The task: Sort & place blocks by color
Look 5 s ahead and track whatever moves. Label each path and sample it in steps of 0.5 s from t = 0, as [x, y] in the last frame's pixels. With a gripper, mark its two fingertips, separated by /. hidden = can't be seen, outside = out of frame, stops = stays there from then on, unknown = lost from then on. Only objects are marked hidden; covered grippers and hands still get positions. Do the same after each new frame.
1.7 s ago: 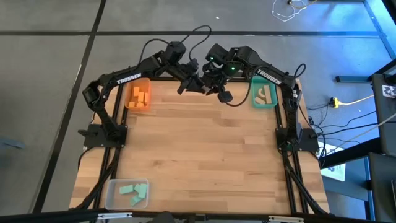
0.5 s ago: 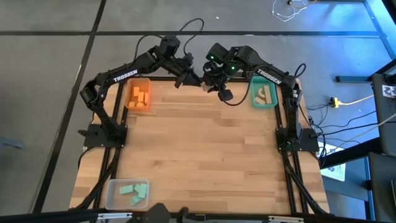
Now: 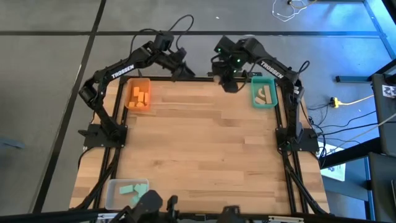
natural wood block: [217, 79] [233, 83] [248, 87] [260, 90] stops
robot's left gripper: [196, 75]/[196, 77] [192, 78]/[192, 82] [191, 81]/[191, 86] [190, 85]/[190, 90] [189, 84]/[190, 89] [187, 88]/[187, 93] [188, 87]/[188, 92] [168, 81]/[169, 81] [140, 81]/[140, 81] [107, 84]/[107, 84] [96, 93]/[96, 93]
robot's right gripper: [219, 85]/[218, 83] [238, 84]/[238, 83] [259, 83]/[260, 82] [259, 91]/[262, 90] [261, 87]/[264, 86] [253, 75]/[256, 73] [243, 87]/[243, 85] [246, 85]/[246, 85] [269, 95]/[269, 95] [272, 104]/[272, 104] [267, 107]/[267, 107]

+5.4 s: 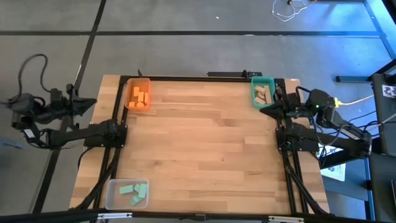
robot's left gripper: [96, 99]/[96, 99] [115, 102]/[115, 102] [137, 110]/[137, 110] [151, 116]/[151, 116] [157, 120]/[157, 120] stops
robot's right gripper: [259, 110]/[259, 110] [253, 112]/[253, 112] [249, 116]/[249, 116] [246, 120]/[246, 120] stops

